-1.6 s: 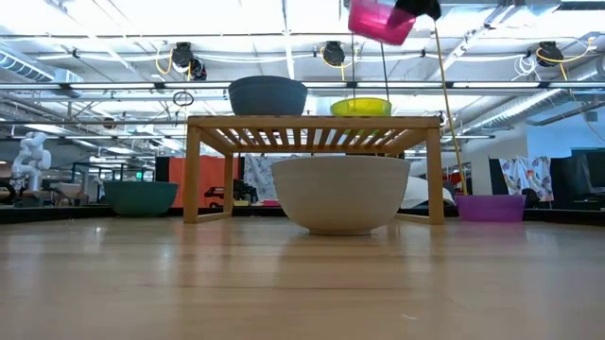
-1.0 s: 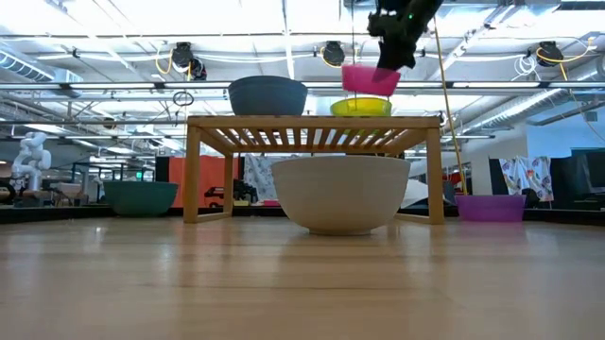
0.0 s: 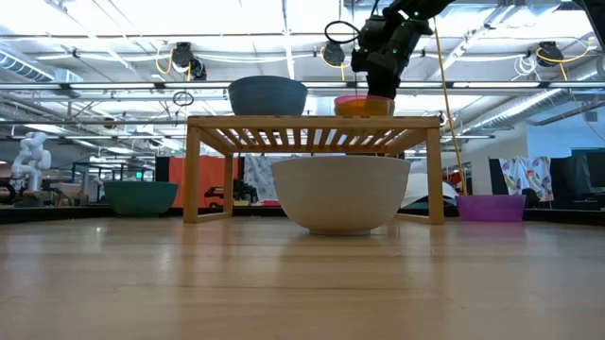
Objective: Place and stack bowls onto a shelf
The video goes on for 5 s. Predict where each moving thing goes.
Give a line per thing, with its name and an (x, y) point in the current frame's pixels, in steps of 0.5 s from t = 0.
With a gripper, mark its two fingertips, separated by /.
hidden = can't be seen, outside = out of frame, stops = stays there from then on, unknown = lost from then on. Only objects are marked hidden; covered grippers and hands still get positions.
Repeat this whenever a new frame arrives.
robot's right gripper: (366, 125)/(366, 125) (360, 115)/(361, 117) (377, 61)/(378, 61) (466, 39)/(463, 40) (496, 7)/(490, 19) outside outside outside outside outside outside

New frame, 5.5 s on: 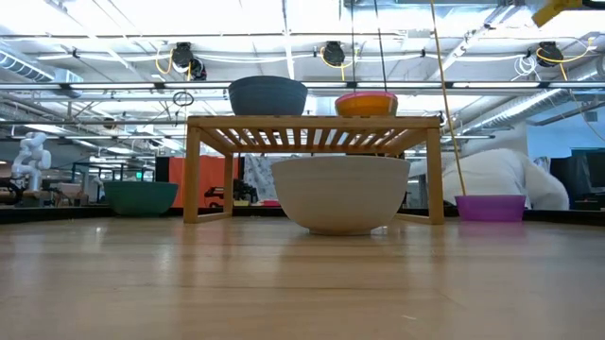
pale yellow translucent bowl: hidden hidden hidden hidden (469, 11) (405, 32) (381, 59) (375, 80) (371, 89) (368, 97) (360, 97)
robot's right gripper: outside outside outside (565, 68)/(565, 68) (453, 53)/(453, 53) (392, 57)/(392, 57) (383, 86)/(383, 86) (377, 90)/(377, 90) (377, 100)/(377, 100) (372, 121)/(372, 121) (363, 122)/(363, 122)

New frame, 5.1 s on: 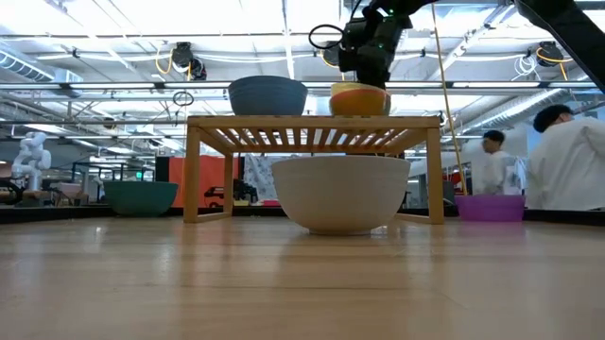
cream bowl: (340, 194) (340, 194) (340, 194) (340, 194) (340, 194) (340, 194) (340, 194) (341, 194) (333, 192) (327, 123) (281, 38)
robot's left gripper: outside outside outside outside (253, 35)/(246, 33) (288, 74)/(281, 74) (290, 125)/(282, 127) (295, 154)/(285, 156) (307, 185)/(300, 188) (317, 142)/(317, 142) outside
robot's right gripper: (361, 121)/(361, 122) (358, 101)/(359, 104) (369, 11)/(369, 15) outside outside outside outside outside stops

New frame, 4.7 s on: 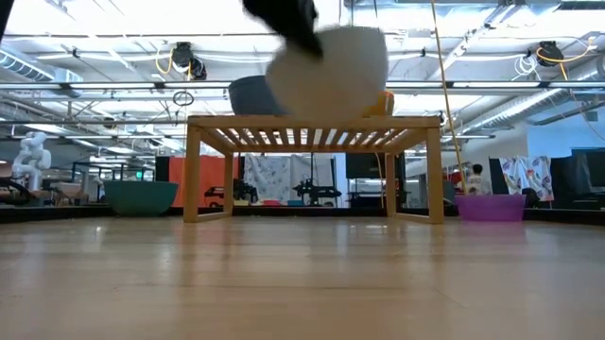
cream bowl: (327, 77) (251, 12) (250, 42) (264, 60) (265, 68) (266, 76) (268, 83) (268, 83) (267, 76) (266, 67) (268, 66)
robot's left gripper: (320, 54)/(320, 54) outside (248, 32)/(248, 32) (263, 51)/(263, 51) (263, 81)/(263, 81) (267, 81)/(266, 79) (265, 75)/(264, 73) (265, 74)/(264, 73) (266, 66)/(266, 65) (268, 56)/(268, 54) (269, 53)/(269, 52)

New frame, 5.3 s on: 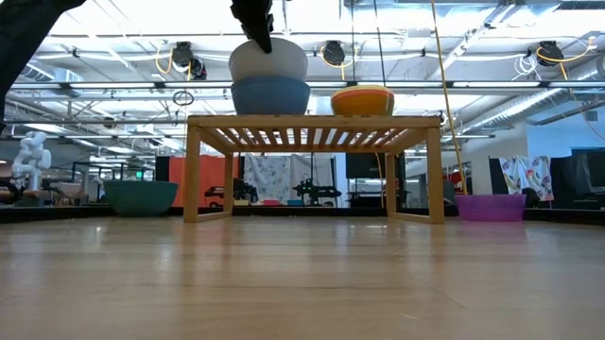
cream bowl: (268, 65) (265, 78) (270, 85) (269, 88) (269, 86) (267, 79) (267, 76) (272, 76) (270, 82) stops
robot's left gripper: (269, 54)/(269, 52) (268, 59)/(267, 57) (268, 81)/(267, 80) (270, 78)/(269, 77) (269, 77)/(269, 76) (264, 69)/(263, 68) (265, 62)/(264, 61) (270, 63)/(269, 62) (268, 70)/(267, 69) stops

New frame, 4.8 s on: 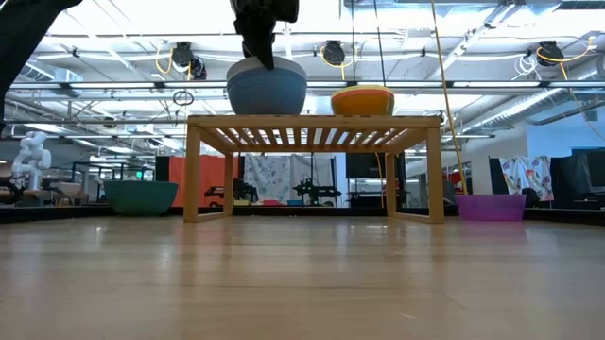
robot's left gripper: (271, 71)/(271, 69) (276, 77)/(276, 75) (273, 75)/(273, 73) (269, 56)/(268, 54) (267, 43)/(266, 41) outside outside outside stops
robot's right gripper: outside outside outside outside outside (461, 4)/(461, 9) (475, 68)/(474, 72) (494, 121)/(496, 123) (467, 146)/(475, 147) (456, 163)/(467, 165) (457, 189)/(468, 190)

